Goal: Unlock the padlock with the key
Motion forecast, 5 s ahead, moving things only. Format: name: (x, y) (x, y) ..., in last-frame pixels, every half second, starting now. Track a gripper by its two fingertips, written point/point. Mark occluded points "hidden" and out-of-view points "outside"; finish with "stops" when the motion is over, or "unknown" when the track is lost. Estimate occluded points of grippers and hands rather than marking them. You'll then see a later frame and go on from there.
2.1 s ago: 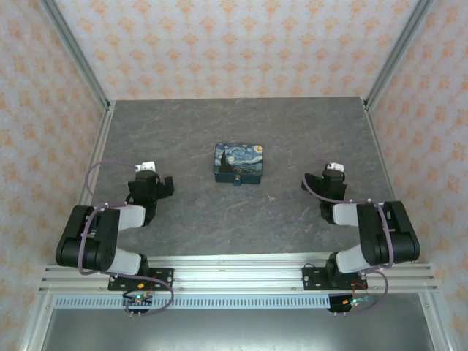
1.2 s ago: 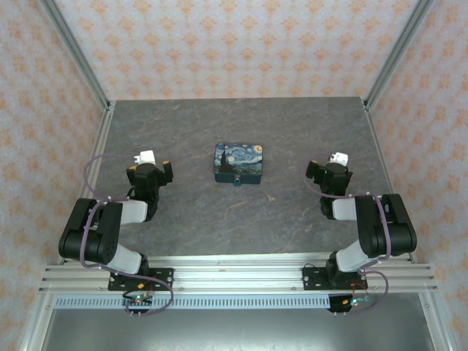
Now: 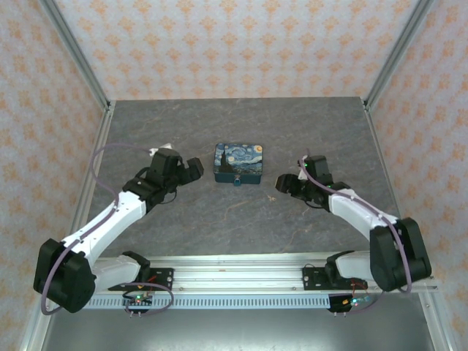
small silver key: (271, 198) hidden hidden hidden hidden (264, 204) (264, 204) (264, 204) (262, 206) stops
robot's left gripper: (173, 174)/(196, 165) (182, 182)/(205, 172) (185, 185)/(208, 176) (187, 183)/(210, 173) (188, 182)/(211, 173) (188, 181)/(211, 172) (189, 182)/(212, 172) (191, 181)/(213, 171) (193, 179)/(215, 169) stops
robot's right gripper: (279, 184)/(291, 188) (269, 194)/(278, 194) (268, 197)/(276, 197) (270, 197)/(274, 197) (270, 197)/(270, 197) (260, 196)/(268, 197) (264, 197)/(272, 199) (264, 195)/(273, 199) (262, 193)/(270, 198) (261, 198)/(269, 203) (260, 199)/(269, 203)

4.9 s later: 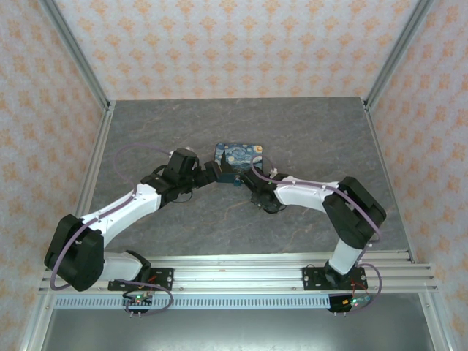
robot's left gripper: (194, 180)/(216, 170) (194, 180)/(216, 170) (194, 180)/(216, 170) (196, 181)/(217, 170) (208, 179)/(225, 164) (215, 181)/(225, 163) (208, 183)/(221, 166) stops
robot's right gripper: (260, 199)/(269, 203) (261, 201)/(268, 203) (262, 202)/(262, 202) (259, 201)/(259, 201) (252, 190)/(252, 190) (254, 183)/(254, 183) (265, 205)/(275, 208) (269, 207)/(279, 209) (268, 210)/(278, 212) stops

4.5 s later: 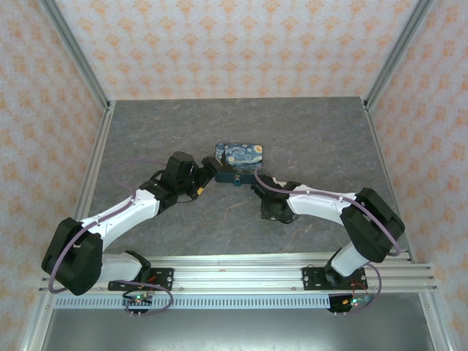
robot's right gripper: (269, 213)/(279, 213) (268, 214)/(279, 214) (269, 214)/(278, 215) (273, 215)/(274, 215) (267, 215)/(278, 216) (268, 215)/(279, 216) (271, 214)/(282, 215) (271, 214)/(282, 215) (274, 220)/(286, 220) (277, 223)/(288, 226) (277, 221)/(277, 221)

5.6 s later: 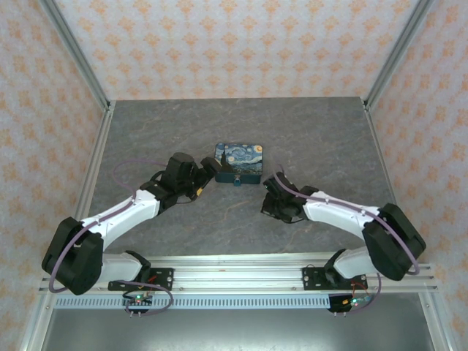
robot's left gripper: (203, 185)/(218, 167) (203, 186)/(218, 169) (203, 186)/(218, 169) (203, 186)/(218, 169) (204, 186)/(219, 169) (205, 187)/(220, 169) (205, 187)/(220, 170) (205, 187)/(220, 170) (205, 187)/(221, 170) (210, 191)/(225, 174) (211, 191)/(227, 174)
robot's right gripper: (268, 209)/(269, 210) (268, 208)/(279, 212) (265, 205)/(276, 210) (259, 205)/(272, 210) (261, 208)/(272, 213) (261, 209)/(272, 213) (263, 211)/(272, 213) (269, 213)/(269, 213) (267, 213)/(267, 213) (268, 208)/(268, 208) (266, 210)/(275, 214)

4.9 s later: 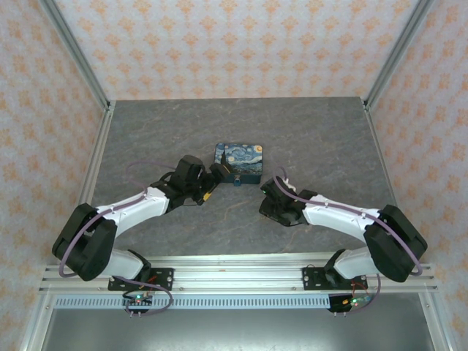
robot's left gripper: (211, 191)/(226, 174) (212, 191)/(227, 174) (212, 191)/(228, 174) (213, 191)/(228, 174) (217, 192)/(233, 177) (223, 188)/(236, 173) stops
robot's right gripper: (265, 209)/(274, 213) (262, 211)/(272, 215) (265, 213)/(271, 216) (267, 214)/(267, 214) (265, 202)/(265, 202) (264, 197)/(264, 197) (269, 211)/(269, 211) (265, 211)/(265, 211) (262, 209)/(272, 213) (257, 212)/(270, 211) (263, 222)/(274, 218)

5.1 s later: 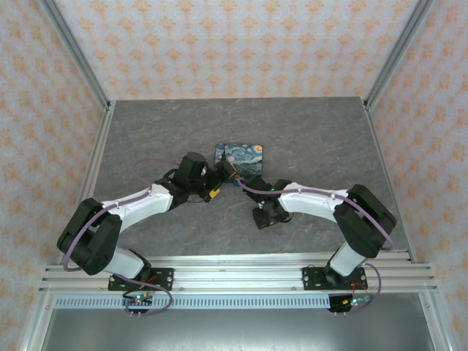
small silver key: hidden hidden hidden hidden (256, 207) (251, 197) (249, 193) hidden hidden hidden hidden
robot's left gripper: (219, 189)/(234, 172) (220, 189)/(234, 173) (220, 189)/(234, 173) (220, 189)/(234, 173) (229, 194)/(241, 177) (242, 192)/(246, 177) (250, 194)/(253, 182) (254, 190)/(256, 181) (255, 188)/(255, 184) (252, 188)/(252, 188) (242, 187)/(246, 180)
robot's right gripper: (263, 222)/(273, 218) (262, 221)/(269, 218) (264, 220)/(264, 220) (267, 217)/(267, 217) (264, 208)/(264, 208) (256, 196)/(256, 196) (253, 191)/(253, 191) (252, 190)/(252, 190) (254, 193)/(254, 193) (258, 195)/(258, 195) (272, 192)/(284, 195)

